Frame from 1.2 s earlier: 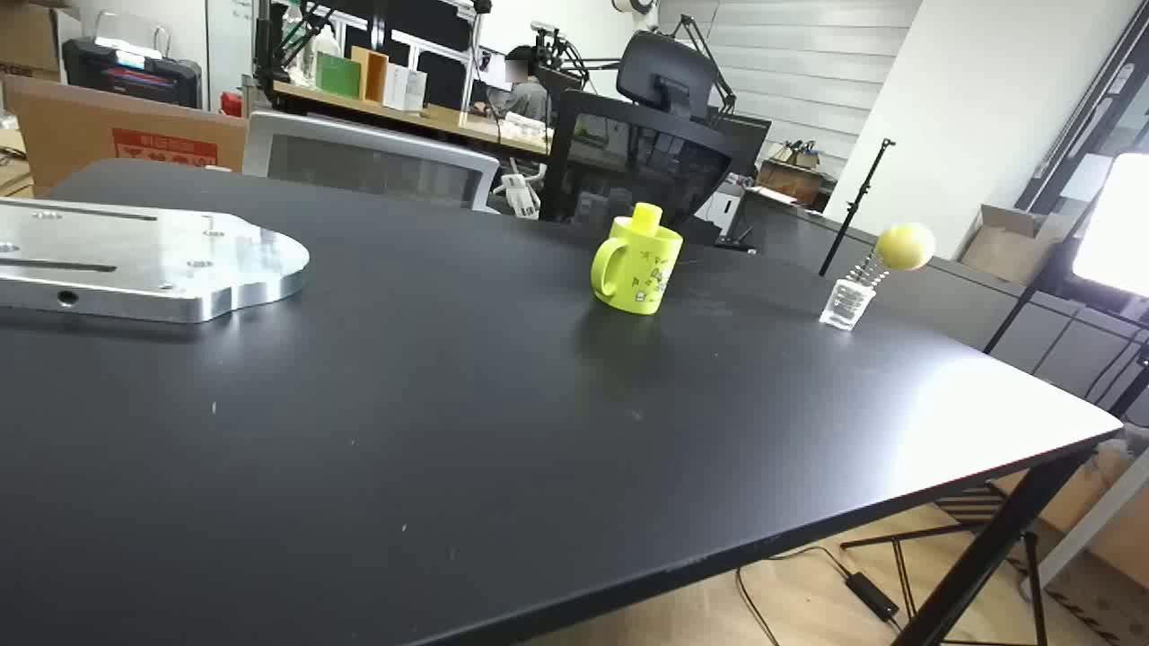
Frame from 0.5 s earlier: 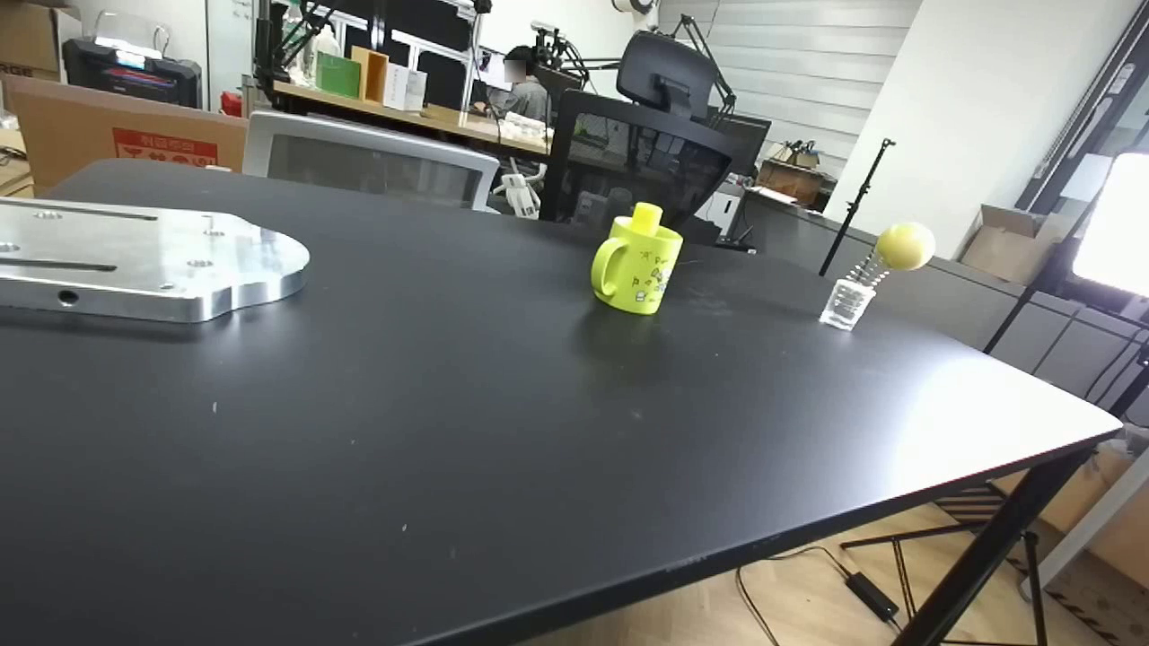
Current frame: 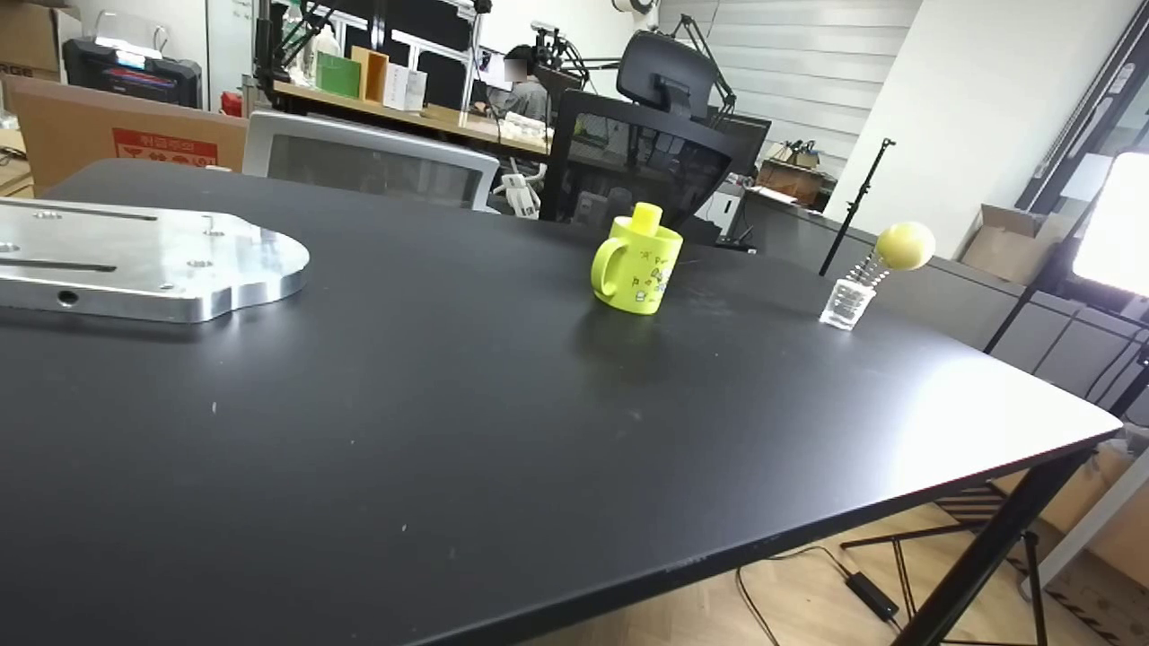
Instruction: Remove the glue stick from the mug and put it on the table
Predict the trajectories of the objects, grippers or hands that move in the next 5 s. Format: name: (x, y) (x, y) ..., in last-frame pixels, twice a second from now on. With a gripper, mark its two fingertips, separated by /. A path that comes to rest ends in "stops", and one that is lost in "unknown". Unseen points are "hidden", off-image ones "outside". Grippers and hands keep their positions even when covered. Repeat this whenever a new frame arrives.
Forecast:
green and yellow glue stick: (636, 255) (636, 255) (636, 255) (636, 255) (636, 255) (636, 255) (636, 255) (635, 250) (644, 204) (701, 122) (797, 116)
black robot gripper: outside outside outside (664, 73)/(695, 75) (641, 140)/(678, 140) (639, 199)/(674, 196) (644, 225)/(668, 218) (644, 223)/(653, 214) (655, 173)/(665, 166) (719, 81)/(732, 81) (824, 72)/(843, 77)

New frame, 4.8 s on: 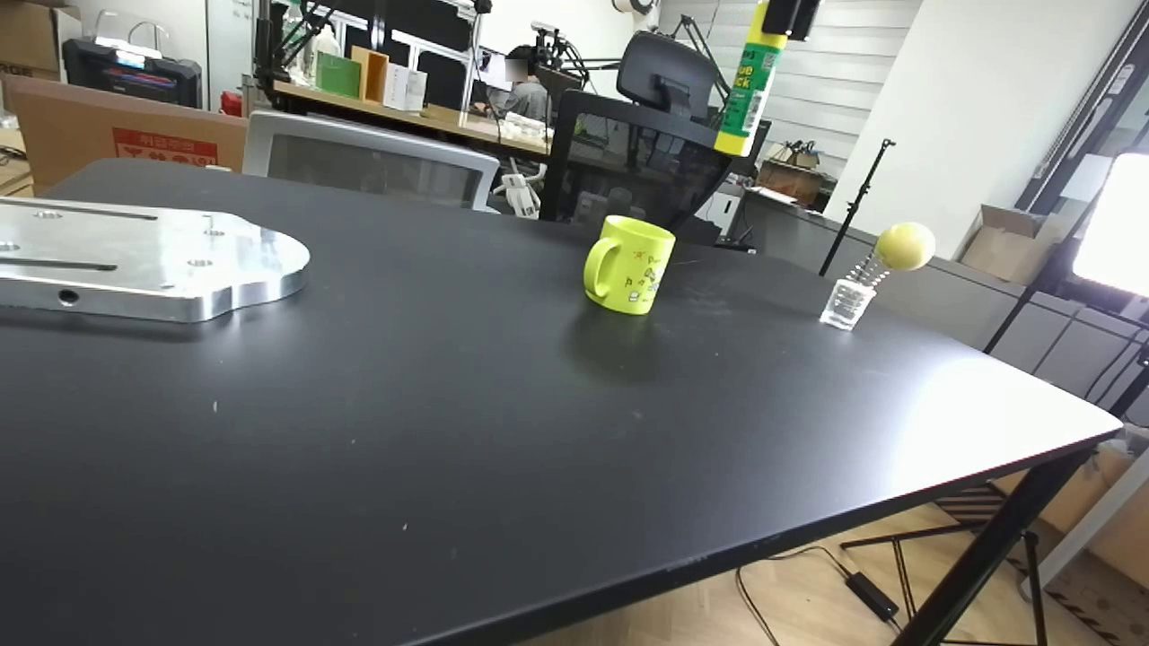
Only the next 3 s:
green and yellow glue stick: (750, 81) (867, 170) (925, 267) (914, 313) (917, 355) (925, 374) (928, 375)
black robot gripper: (774, 32)/(792, 38) (898, 132)/(920, 135) (955, 237)/(978, 242) (943, 288)/(967, 294) (944, 329)/(967, 337) (954, 343)/(983, 350) (957, 328)/(1011, 337)

